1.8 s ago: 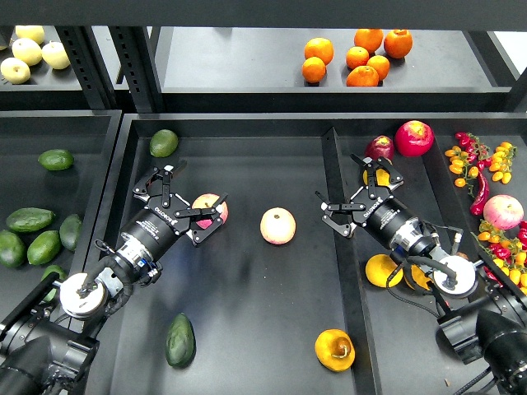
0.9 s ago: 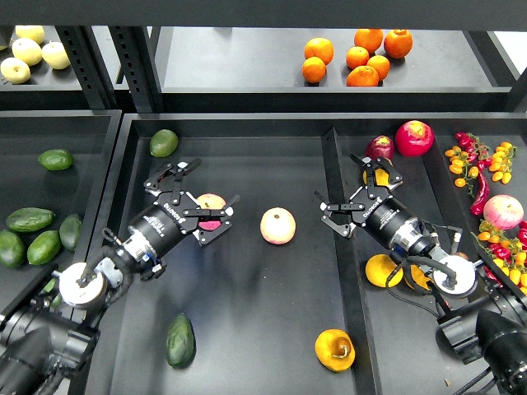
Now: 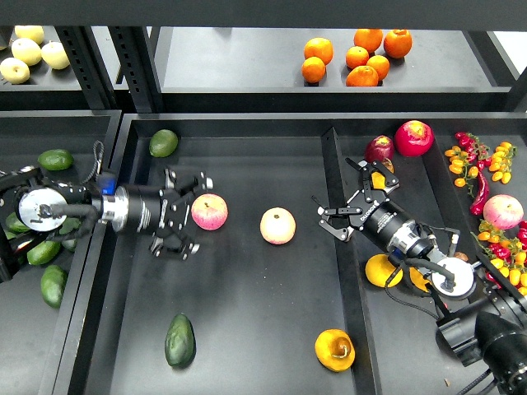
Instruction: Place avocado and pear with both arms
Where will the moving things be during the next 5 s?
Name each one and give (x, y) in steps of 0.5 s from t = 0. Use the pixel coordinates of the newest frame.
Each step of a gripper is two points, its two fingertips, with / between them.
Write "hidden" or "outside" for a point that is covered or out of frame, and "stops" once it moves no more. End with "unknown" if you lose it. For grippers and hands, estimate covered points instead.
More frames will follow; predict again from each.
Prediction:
dark green avocado: (179, 341) (179, 341) (179, 341) (179, 341) (179, 341) (179, 341) (164, 310) (112, 259) (67, 252) (38, 265) (27, 285)
robot's left gripper: (220, 206)/(205, 252) (197, 277)/(165, 309) (179, 312)/(142, 336) (186, 320)/(149, 343) (182, 327)/(144, 351) (179, 341)/(159, 353) (180, 301)/(165, 312) (114, 243)/(100, 257) (62, 241)/(48, 257) (36, 266)/(21, 283) (26, 280)/(10, 299)
robot's right gripper: (356, 165)/(324, 198) (356, 166)/(325, 198) (357, 170)/(325, 202) (357, 172)/(325, 204) (357, 172)/(325, 204) (357, 172)/(325, 204) (358, 173)/(326, 204) (358, 173)/(326, 204) (358, 174)/(326, 205) stops

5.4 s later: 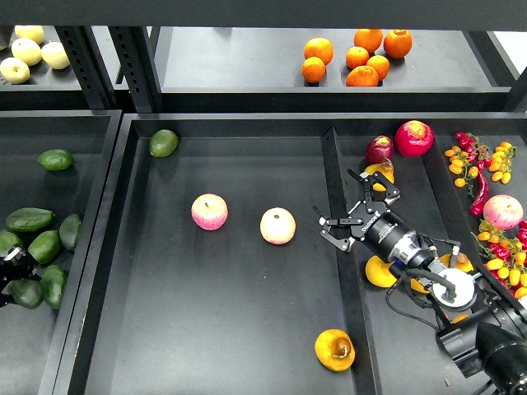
robot's left gripper: (25, 285)/(8, 305) (27, 286)/(5, 312) (35, 279)/(7, 311) (72, 231)/(56, 268) (127, 184)/(126, 223) (171, 165)/(184, 206) (212, 170)/(235, 210) (193, 172)/(222, 207) (188, 172)/(221, 206) (187, 173)/(220, 207) (187, 177)/(219, 210)
robot's right gripper: (358, 177)/(326, 209) (357, 177)/(325, 209) (356, 178)/(325, 209) (356, 177)/(324, 209) (355, 176)/(324, 208) (356, 175)/(324, 206) (357, 174)/(325, 205) (350, 175)/(320, 209) (311, 168)/(292, 210) (316, 185)/(317, 230) (334, 228)/(347, 269)

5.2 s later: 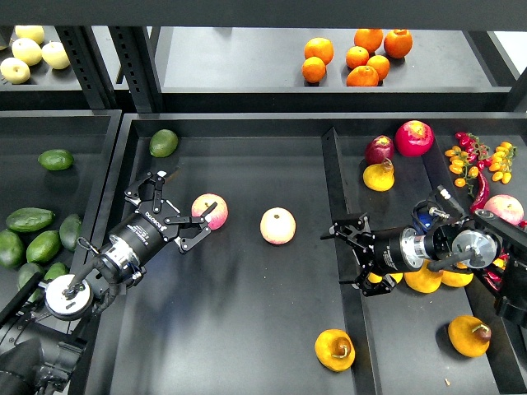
yellow pear: (335, 351) (335, 351) (335, 351) (334, 352) (333, 350) (333, 325) (339, 292) (401, 277) (413, 304) (417, 327) (419, 343)
robot's right gripper: (341, 249)/(359, 289) (346, 269)/(368, 306) (338, 287)/(361, 325) (329, 303)/(352, 341) (333, 333)/(340, 344) (356, 298)/(356, 299) (381, 258)/(381, 259) (426, 266)/(427, 267) (436, 295)/(436, 296) (440, 319)/(440, 321) (441, 334)/(442, 337)

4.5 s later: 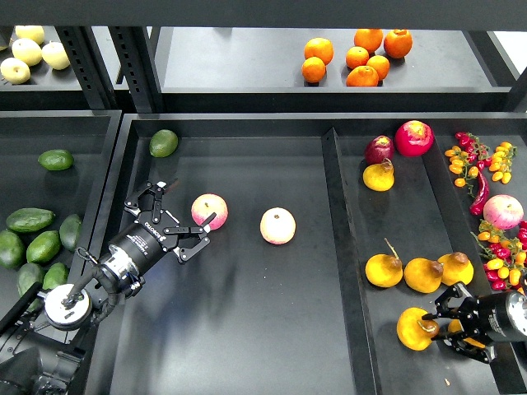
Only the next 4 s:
yellow pear: (417, 328) (419, 344) (418, 342) stops
robot's right gripper: (440, 320)/(441, 322) (441, 334)/(442, 337) (442, 323)/(449, 344) (437, 305)/(449, 337) (460, 268)/(471, 304) (454, 195)/(452, 232) (391, 141)/(375, 178) (355, 151)/(325, 184) unknown

